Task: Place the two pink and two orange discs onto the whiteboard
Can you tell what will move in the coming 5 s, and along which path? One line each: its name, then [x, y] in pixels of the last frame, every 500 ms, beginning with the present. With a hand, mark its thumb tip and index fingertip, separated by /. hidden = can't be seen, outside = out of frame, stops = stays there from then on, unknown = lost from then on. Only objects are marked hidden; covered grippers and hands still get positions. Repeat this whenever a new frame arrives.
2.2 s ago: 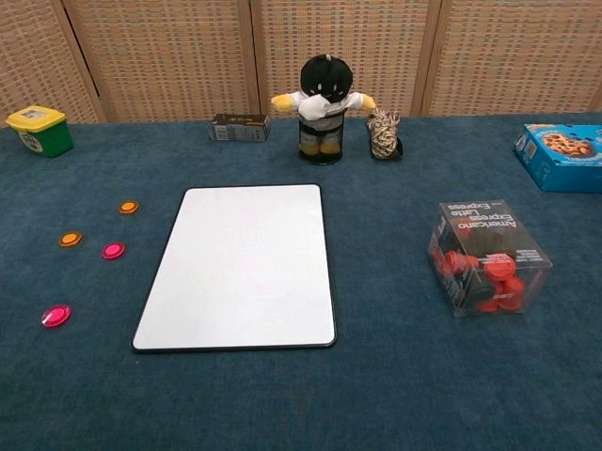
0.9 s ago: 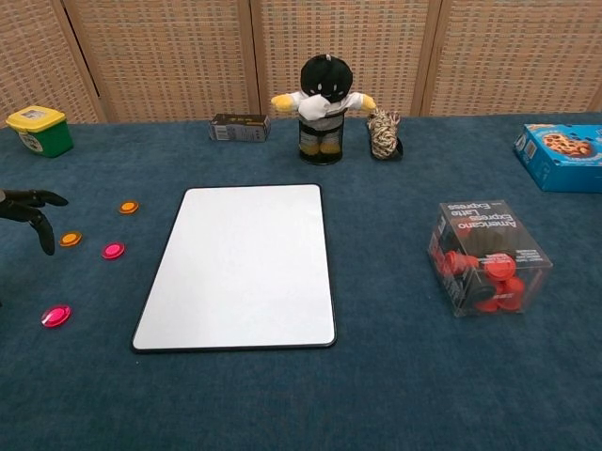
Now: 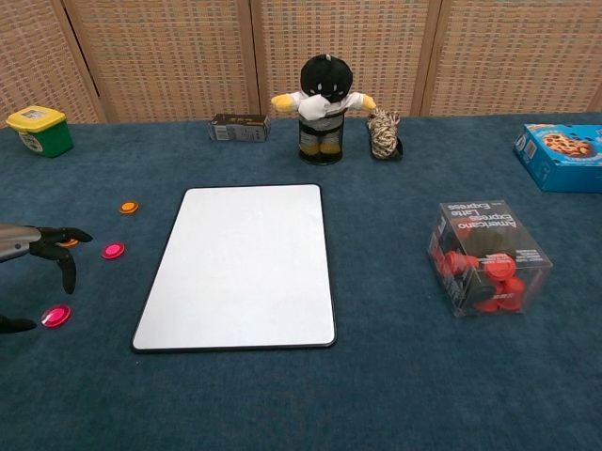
pink disc: [56, 316] [56, 316] [55, 315] [79, 296] [151, 274] [197, 298] stops
pink disc: [113, 251] [113, 251] [113, 251] [113, 251] [113, 251] [113, 251] [113, 251] [113, 251] [113, 250] [144, 247] [227, 252]
silver and black robot hand: [35, 325]/[70, 292] [42, 326]/[76, 295] [46, 331]/[68, 304] [72, 311]/[89, 285] [136, 278]/[165, 235] [147, 274]/[192, 209] [92, 255]/[117, 228] [98, 258]/[116, 237] [105, 261]/[121, 241] [140, 259]/[153, 240] [222, 265]/[241, 238]

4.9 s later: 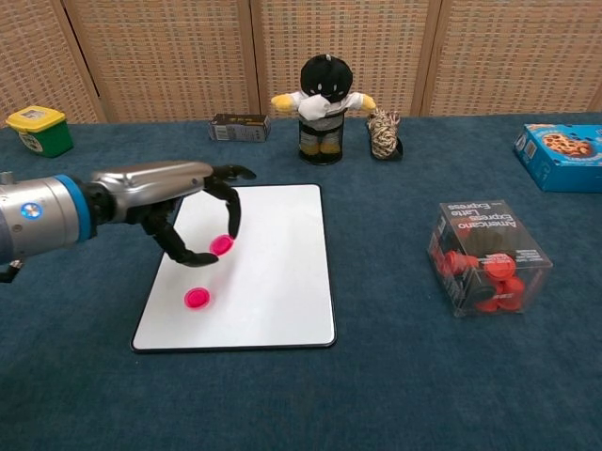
pink disc: [221, 245] [267, 293] stops
orange disc: hidden hidden [71, 239] [71, 239] [71, 239] [71, 239] [90, 234] [135, 223] [195, 257] [207, 264] [207, 264]
silver and black robot hand: [217, 259]/[232, 238] [254, 303]/[299, 238] [157, 239]/[178, 214] [52, 236]/[69, 215] [50, 247]/[67, 226] [60, 245]/[75, 227] [83, 243]/[95, 226] [127, 232]/[140, 213] [181, 263]/[203, 231] [149, 231]/[176, 188] [109, 208]/[126, 186]

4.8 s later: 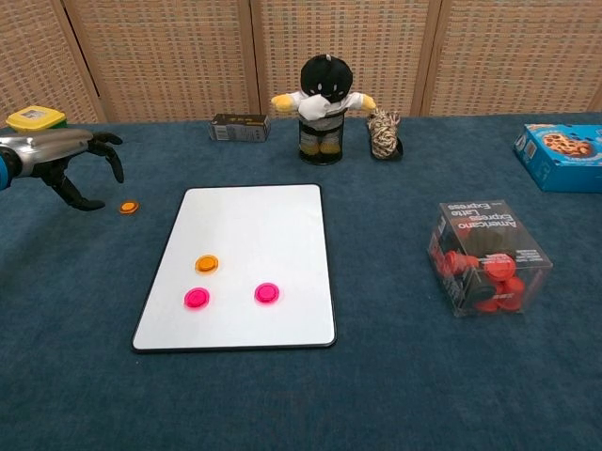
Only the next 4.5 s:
orange disc: [129, 207] [129, 207] [129, 206] [132, 205] [180, 211] [239, 228] [258, 247] [260, 251] stops
silver and black robot hand: [103, 204]/[121, 181] [117, 214]/[132, 194] [122, 215]/[135, 197] [126, 214]/[135, 198] [173, 220]/[184, 204] [232, 239]/[244, 221] [251, 258]/[262, 239] [251, 260]/[272, 230] [166, 231]/[197, 153] [97, 208]/[130, 97]

